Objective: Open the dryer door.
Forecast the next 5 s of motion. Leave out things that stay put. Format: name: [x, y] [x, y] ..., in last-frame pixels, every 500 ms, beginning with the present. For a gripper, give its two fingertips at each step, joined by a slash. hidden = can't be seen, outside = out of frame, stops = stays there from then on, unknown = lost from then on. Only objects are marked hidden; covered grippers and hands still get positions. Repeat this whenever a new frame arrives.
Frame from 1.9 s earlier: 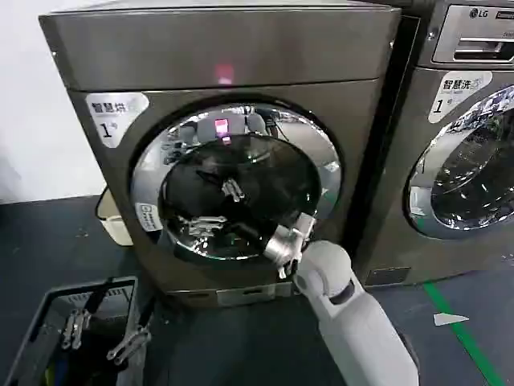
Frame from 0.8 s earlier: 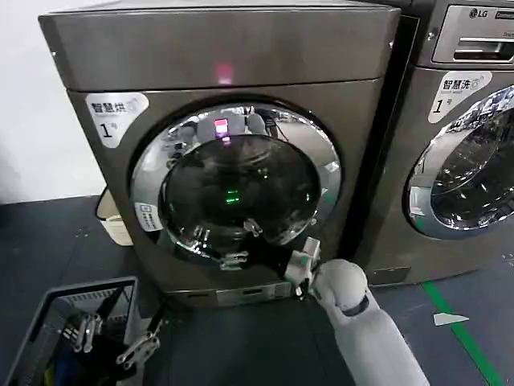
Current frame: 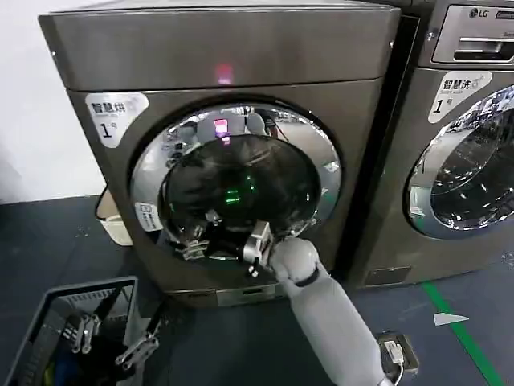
round chrome-rimmed dryer door: [236, 183] [236, 183] [236, 186] [235, 189] [235, 197] [237, 210] [241, 219] [246, 228] [254, 236] [265, 244] [275, 253]
left gripper: [123, 286]/[165, 302] [122, 286]/[165, 302] [109, 282]/[149, 297] [90, 276]/[131, 286] [67, 253]/[107, 260] [68, 243]/[105, 250] [97, 231]/[129, 241] [126, 219]/[153, 231] [157, 225]/[181, 243] [189, 243]/[211, 270] [220, 261]/[242, 296]
right gripper: [181, 211]/[163, 244] [167, 212]/[151, 245] [163, 222]/[147, 257] [159, 231]/[145, 269] [163, 242]/[151, 293] [174, 272]/[170, 329] [193, 287]/[193, 343] [212, 302]/[215, 357] [265, 290]/[261, 336] [339, 261]/[323, 291] [414, 232]/[385, 246]

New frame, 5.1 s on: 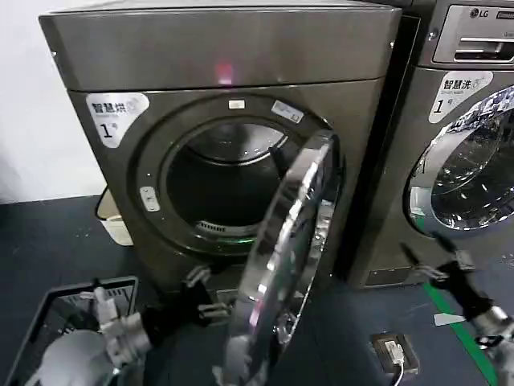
round chrome-rimmed dryer door: [285, 257] [331, 267] [379, 269] [409, 268] [429, 259] [438, 242] [440, 222] [438, 209] stops
left gripper: [230, 262]/[257, 301] [275, 280]/[294, 318] [316, 294]/[339, 334] [345, 288]/[366, 326] [368, 276]/[390, 312] [386, 255]/[410, 286] [391, 233]/[417, 263] [382, 227]/[408, 255] [370, 230]/[395, 258] [328, 235]/[352, 265] [257, 246]/[279, 273]

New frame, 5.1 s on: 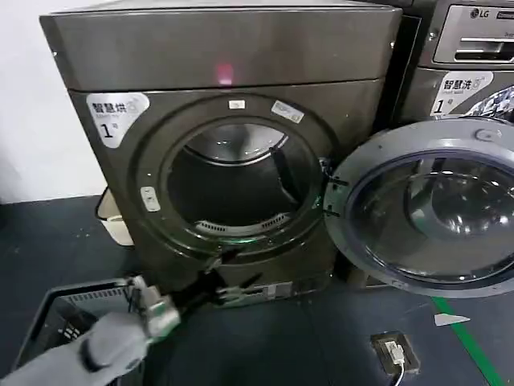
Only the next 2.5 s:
left gripper: [242, 249]/[263, 274] [183, 284]/[204, 311] [118, 312]/[122, 350] [87, 327]/[78, 374] [75, 331]/[65, 377] [74, 331]/[63, 376]

